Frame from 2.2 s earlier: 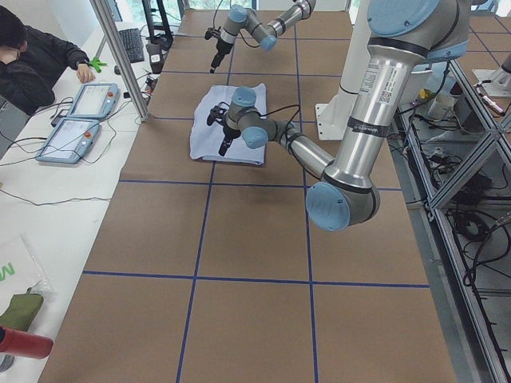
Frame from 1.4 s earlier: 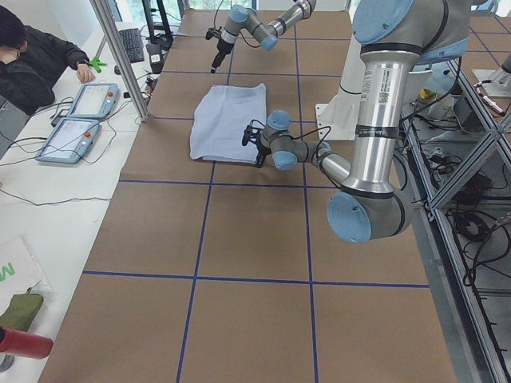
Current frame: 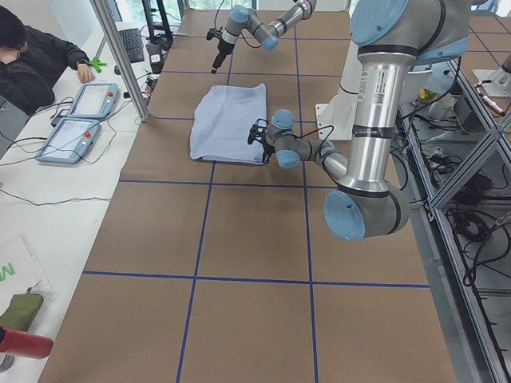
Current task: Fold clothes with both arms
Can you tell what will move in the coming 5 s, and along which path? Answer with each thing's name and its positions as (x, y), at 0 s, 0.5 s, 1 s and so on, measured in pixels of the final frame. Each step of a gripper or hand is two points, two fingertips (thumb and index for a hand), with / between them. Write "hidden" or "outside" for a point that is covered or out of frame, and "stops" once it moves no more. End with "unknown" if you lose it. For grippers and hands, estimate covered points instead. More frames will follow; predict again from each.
light blue shirt: (229, 124) (229, 124) (229, 124) (229, 124) (229, 124) (229, 124) (229, 124) (229, 125) (227, 125) (220, 130) (215, 135)
robot's left gripper: (263, 162)/(265, 156) (259, 158)/(259, 158) (250, 163)/(252, 157) (249, 168)/(253, 157) (250, 166)/(254, 155) (255, 164)/(258, 154) (261, 164)/(264, 155) (262, 160)/(263, 158) (253, 160)/(253, 159) (216, 168)/(216, 168) (178, 165)/(178, 165)

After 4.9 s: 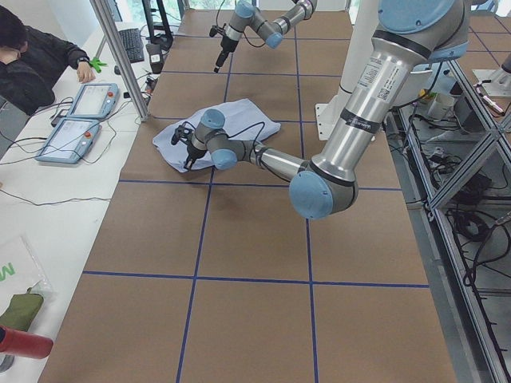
human hand on the left: (12, 58)/(18, 52) (11, 52)/(20, 49) (10, 46)/(21, 46) stops
robot's left gripper: (186, 168)/(186, 168) (170, 158)/(171, 158) (176, 159)/(183, 149) (180, 162)/(190, 148) stops
robot's right gripper: (216, 73)/(220, 67) (220, 76)/(224, 70) (224, 83)/(229, 77) (235, 96)/(244, 90) (242, 104)/(251, 98) (242, 110)/(249, 105) (243, 110)/(250, 105) (244, 111)/(251, 107) (246, 112)/(249, 109) stops

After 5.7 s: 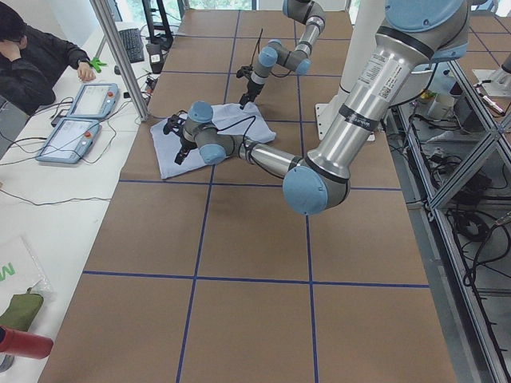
robot's left gripper: (180, 163)/(190, 148) (180, 163)/(190, 148) (180, 163)/(190, 148) (180, 163)/(190, 148) (180, 161)/(191, 146) (205, 146)/(211, 127) (245, 140)/(242, 121) (258, 141)/(253, 131) (269, 141)/(264, 131) (277, 141)/(272, 131) (276, 140)/(272, 131)

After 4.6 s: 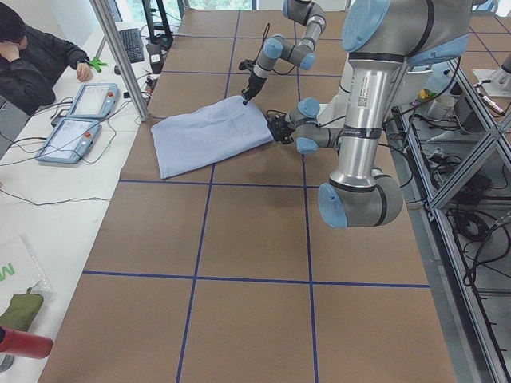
light blue shirt: (209, 136) (209, 136) (210, 135) (228, 125) (245, 115) (249, 113) (243, 116) (240, 117) (238, 117) stops
robot's left gripper: (277, 141)/(272, 131) (276, 139)/(272, 131) (273, 136)/(271, 132) (273, 122)/(273, 121) (282, 96)/(282, 96) (281, 91)/(281, 91) (260, 97)/(260, 97) (236, 104)/(236, 104) (217, 118)/(217, 118) (210, 130)/(210, 130) (211, 129)/(211, 123)
robot's right gripper: (245, 105)/(245, 105) (245, 104)/(245, 104) (245, 104)/(246, 104) (252, 95)/(252, 95) (276, 76)/(277, 76) (281, 69)/(282, 69) (260, 77)/(260, 77) (243, 81)/(244, 81) (232, 95)/(232, 94) (228, 99)/(229, 99) (222, 100)/(226, 94)

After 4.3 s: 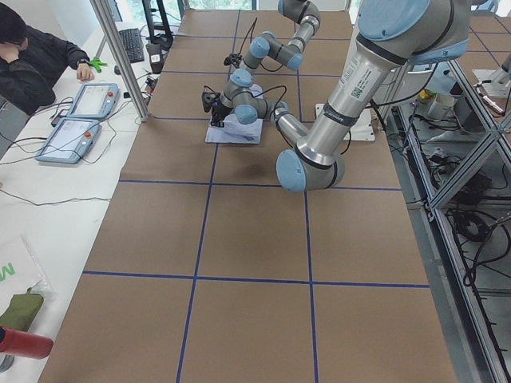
robot's left gripper: (212, 126)/(212, 126) (210, 129)/(210, 128) (209, 130)/(212, 117) (200, 136)/(210, 121) (177, 194)/(195, 178) (205, 262)/(219, 237) (224, 278)/(233, 249) (234, 277)/(241, 247) (236, 282)/(242, 252) stops
robot's right gripper: (229, 97)/(230, 97) (226, 102)/(228, 99) (216, 87)/(221, 78) (218, 40)/(218, 31) (237, 5)/outside (263, 6)/outside (267, 7)/(264, 1) stops

